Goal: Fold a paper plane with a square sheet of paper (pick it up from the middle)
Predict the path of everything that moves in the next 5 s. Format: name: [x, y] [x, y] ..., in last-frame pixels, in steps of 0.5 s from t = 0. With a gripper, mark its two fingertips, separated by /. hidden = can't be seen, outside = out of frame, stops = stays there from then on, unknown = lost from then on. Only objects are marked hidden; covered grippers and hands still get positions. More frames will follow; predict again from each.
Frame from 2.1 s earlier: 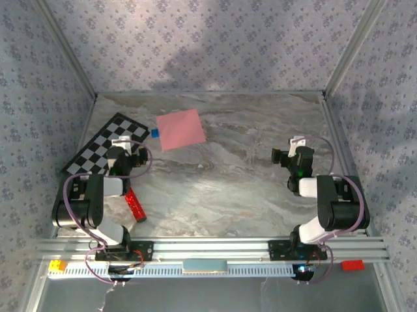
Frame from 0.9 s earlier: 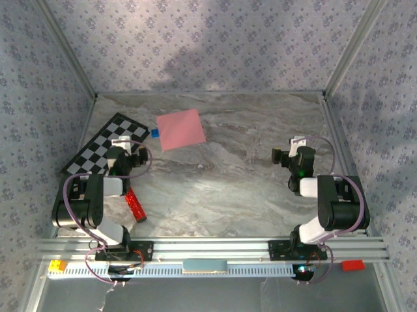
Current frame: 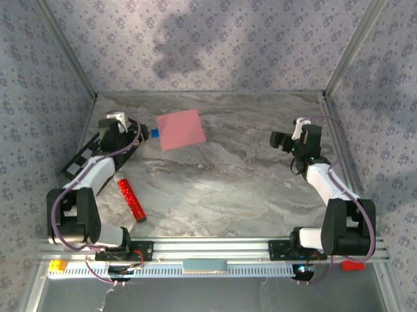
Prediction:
pink square sheet of paper: [180, 129] [180, 129] [180, 129] [180, 129] [195, 148] [207, 162] [207, 162] [206, 163] [205, 166] stops
robot's left gripper: [125, 133]/[144, 129] [173, 129]/[187, 126] [176, 132]/[191, 127] [181, 136]/[195, 132] [196, 149]/[211, 147] [202, 169]/[222, 170] [192, 156]/[213, 155] [200, 160]/[220, 160] [195, 168]/[215, 168] [192, 177]/[213, 175] [193, 165]/[213, 164]
robot's right gripper: [275, 135]/[297, 138] [258, 141]/[275, 148] [243, 147]/[260, 153] [244, 148]/[262, 155] [254, 149]/[273, 160] [267, 156]/[285, 168] [258, 162]/[275, 173] [248, 166]/[267, 174] [247, 168]/[266, 175] [248, 168]/[267, 176] [242, 170]/[261, 176]

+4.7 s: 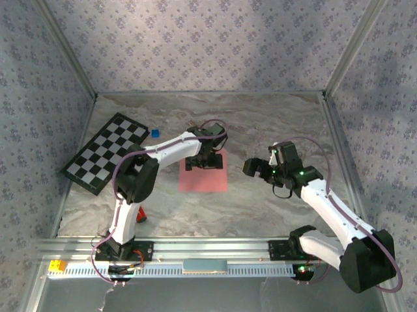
pink square sheet of paper: [203, 169] [203, 169] [203, 169] [204, 169] [206, 167] [208, 165] [211, 162] [217, 165] [220, 169] [220, 172] [217, 173]
robot's left gripper: [194, 169]/[215, 168] [193, 166]/[213, 166] [193, 167]/[213, 168] [193, 168]/[214, 168] [194, 168]/[214, 169] [200, 168]/[211, 169] [204, 162]/[211, 162] [218, 161]/[223, 158] [218, 169]/[223, 166] [213, 172]/[221, 169] [209, 173]/[219, 170]
robot's right gripper: [246, 168]/[265, 176] [240, 171]/[260, 177] [240, 171]/[260, 177] [241, 172]/[261, 178] [242, 172]/[263, 178] [250, 167]/[270, 175] [257, 166]/[277, 176] [254, 163]/[269, 174] [242, 164]/[256, 172] [240, 168]/[255, 175] [240, 169]/[255, 176]

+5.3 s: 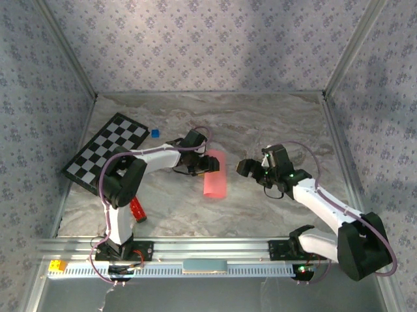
robot's right gripper: [239, 169]/[254, 177] [235, 171]/[250, 179] [229, 176]/[234, 178] [219, 177]/[219, 177] [220, 180]/[221, 180] [221, 180]/[222, 180] [222, 180]/[222, 180] [221, 180]/[222, 180] [220, 173]/[224, 175] [241, 171]/[245, 173] [242, 174]/[246, 176]

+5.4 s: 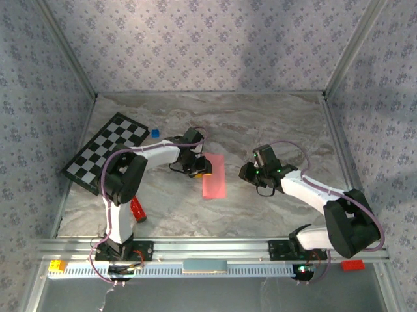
robot's left gripper: [203, 176]/[210, 174] [203, 176]/[210, 175] [203, 176]/[210, 175] [203, 177]/[210, 175] [202, 177]/[210, 175] [202, 177]/[210, 175] [202, 177]/[210, 175] [202, 177]/[210, 175] [202, 176]/[211, 175] [200, 169]/[206, 167] [212, 171]/[212, 171]
robot's right gripper: [241, 174]/[246, 176] [241, 176]/[245, 178] [240, 177]/[244, 179] [239, 176]/[243, 178] [238, 177]/[243, 179] [236, 177]/[241, 179] [230, 177]/[231, 177] [217, 172]/[217, 172] stops

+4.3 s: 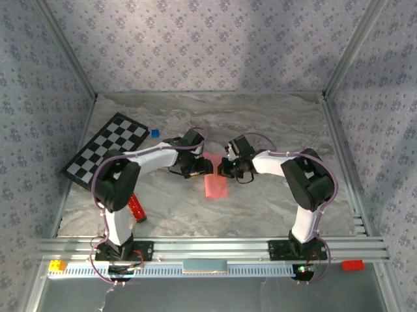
robot's left gripper: [198, 176]/[210, 173] [209, 171]/[209, 171] [212, 173]/[212, 173] [208, 179]/[208, 179] [209, 176]/[209, 176] [207, 184]/[207, 184] [208, 181]/[208, 181] [207, 189]/[207, 189] [207, 189]/[207, 189] [208, 193]/[208, 193] [206, 201]/[206, 201]

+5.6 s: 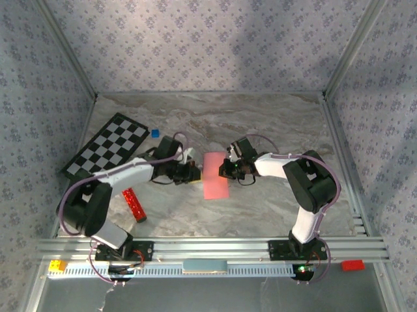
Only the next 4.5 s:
robot's left gripper: [202, 179]/[202, 179] [207, 168]/[207, 168] [207, 174]/[207, 174] [209, 166]/[209, 166] [208, 168]/[208, 168] [209, 161]/[209, 161] [208, 163]/[208, 163] [208, 162]/[208, 162] [207, 161]/[207, 161] [205, 157]/[205, 157]

